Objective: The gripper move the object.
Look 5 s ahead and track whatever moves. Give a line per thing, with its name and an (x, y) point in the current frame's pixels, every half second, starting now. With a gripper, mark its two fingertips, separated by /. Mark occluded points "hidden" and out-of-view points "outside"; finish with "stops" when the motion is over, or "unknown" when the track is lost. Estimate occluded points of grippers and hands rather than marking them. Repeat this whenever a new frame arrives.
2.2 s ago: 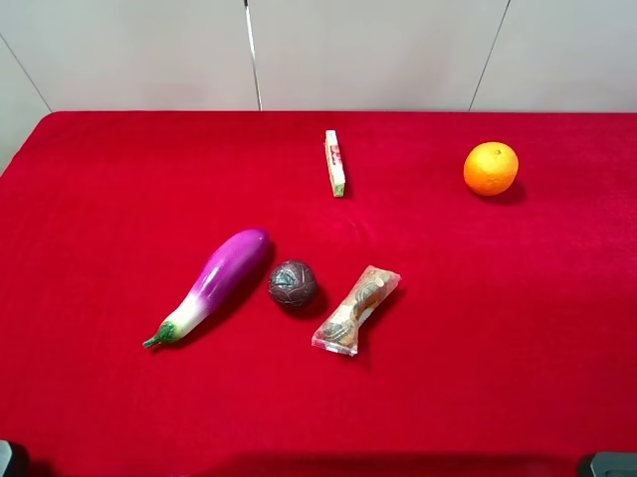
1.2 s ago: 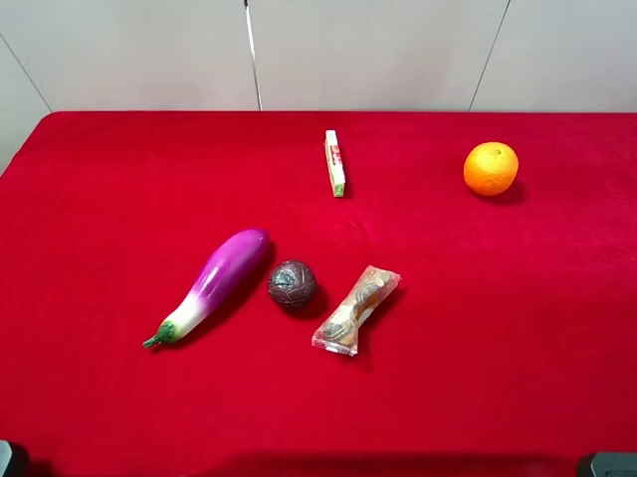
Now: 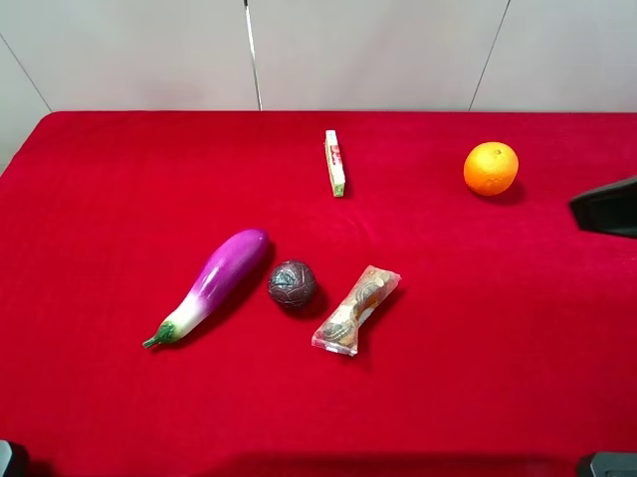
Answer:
dark purple round toy cabbage: (292, 284) (292, 284) (292, 284) (292, 284) (292, 284) (292, 284) (292, 284) (292, 284) (292, 284) (292, 282) (288, 263)
black robot gripper: (573, 215)/(635, 129) (472, 236)/(527, 148) (388, 267)/(428, 176) (341, 285)/(378, 200) (308, 293)/(348, 218) (279, 302)/(321, 235) (275, 308)/(319, 248) (275, 313)/(318, 259) (280, 310)/(312, 268) (283, 304)/(306, 272) (279, 290)/(302, 255)

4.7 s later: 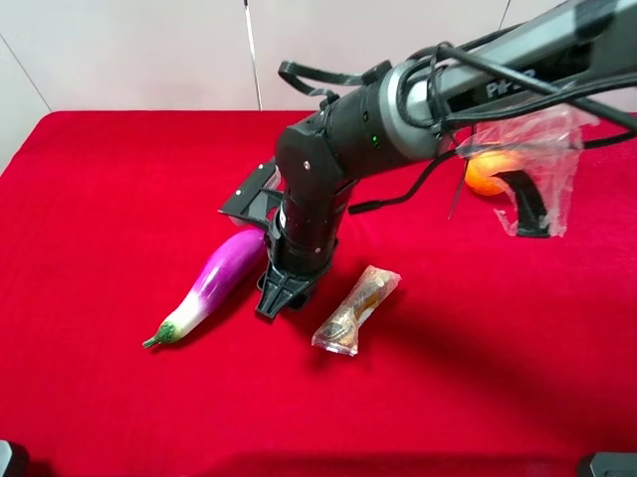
dark purple round toy cabbage: (292, 280) (285, 250) (293, 222) (326, 184) (369, 139) (446, 147) (490, 162) (529, 160) (567, 149) (560, 175) (555, 188)
black robot gripper: (283, 303)/(306, 270) (276, 279)/(299, 243) (283, 255)/(306, 216) (314, 218)/(340, 178) (352, 172)/(386, 132) (423, 178)/(465, 141) (463, 189)/(512, 158) (499, 182)/(553, 159) (534, 165)/(592, 152) (530, 187)/(585, 179) (527, 200)/(580, 192)

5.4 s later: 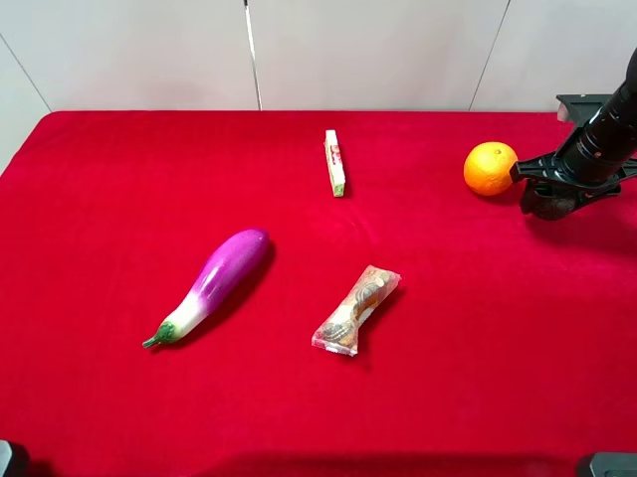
black robot gripper: (525, 211)/(575, 204) (520, 211)/(578, 207) (520, 207)/(585, 205) (534, 187)/(606, 185) (563, 163)/(633, 162) (605, 141)/(635, 143) outside outside outside outside outside

